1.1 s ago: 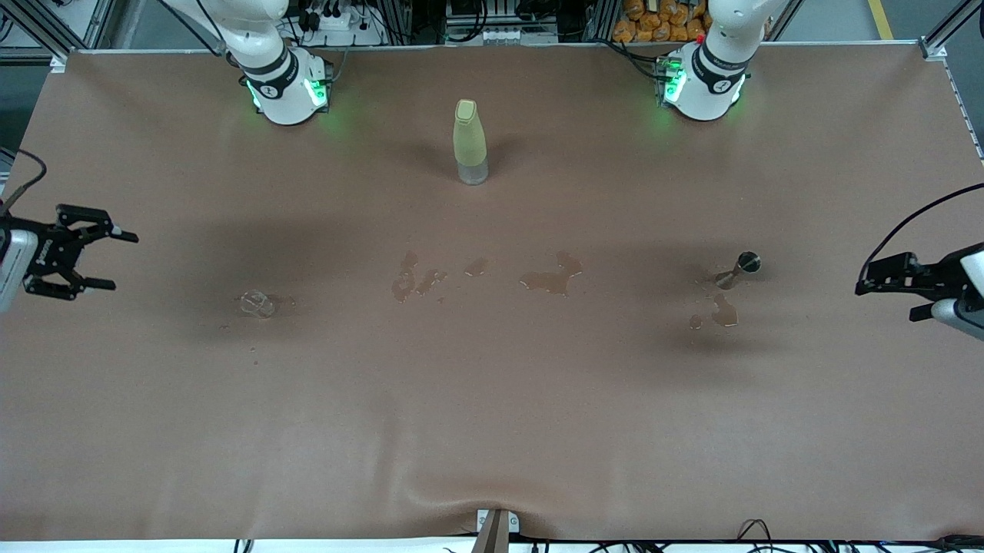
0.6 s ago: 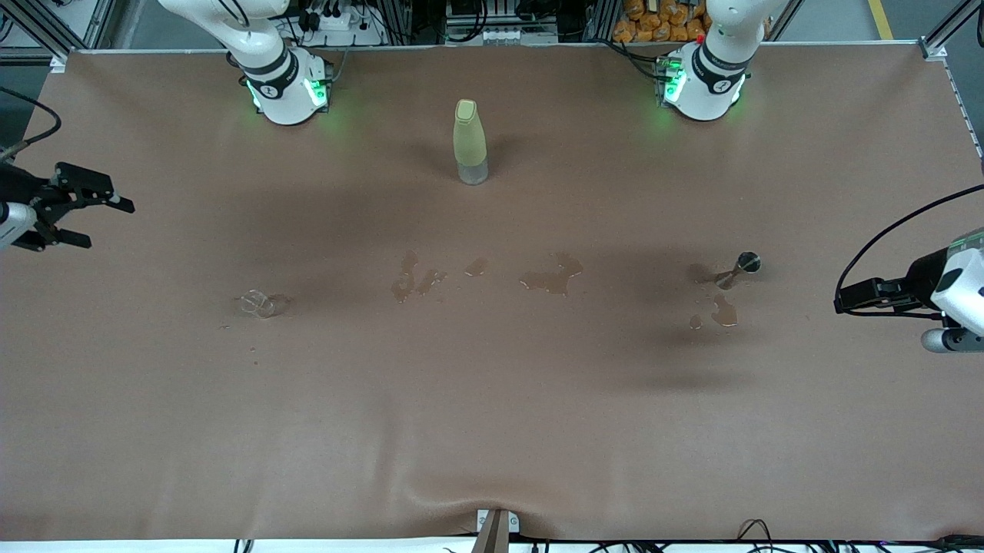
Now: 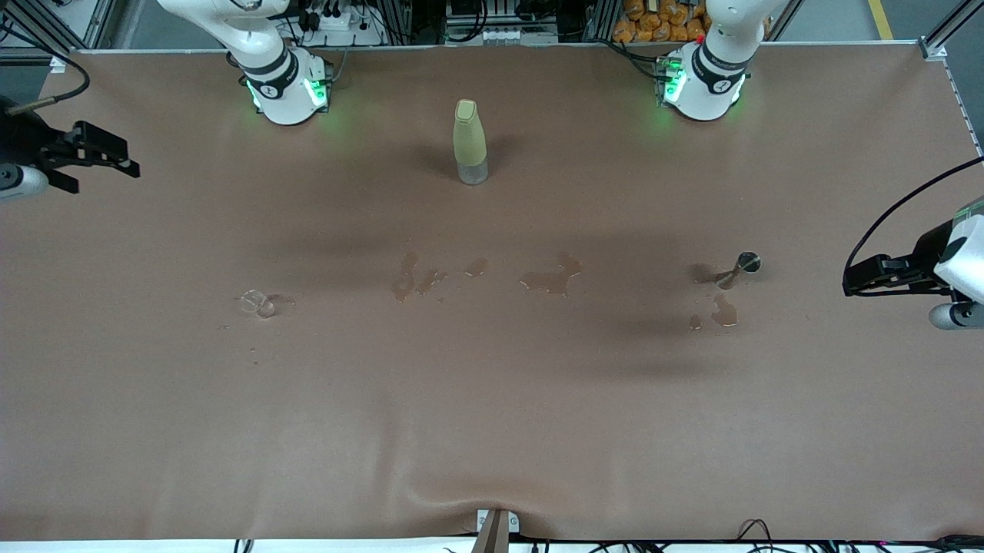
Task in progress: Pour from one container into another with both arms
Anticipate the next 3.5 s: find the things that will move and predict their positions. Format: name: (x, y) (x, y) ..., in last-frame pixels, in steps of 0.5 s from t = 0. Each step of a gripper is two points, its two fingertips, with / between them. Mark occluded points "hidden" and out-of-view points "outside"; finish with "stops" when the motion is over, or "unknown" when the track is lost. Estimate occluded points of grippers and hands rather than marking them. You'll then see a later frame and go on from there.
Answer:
robot's left gripper: (847, 292)/(907, 289) (847, 293)/(906, 288) (833, 300)/(889, 291) (846, 291)/(906, 285) (834, 296)/(890, 290) (841, 295)/(897, 289) (835, 290)/(891, 284) (827, 286)/(884, 282)
robot's right gripper: (81, 187)/(138, 172) (32, 184)/(99, 174) (30, 180)/(97, 177) (35, 180)/(102, 179) (33, 185)/(99, 183) (34, 185)/(101, 184) (35, 185)/(101, 184) (46, 186)/(110, 184)

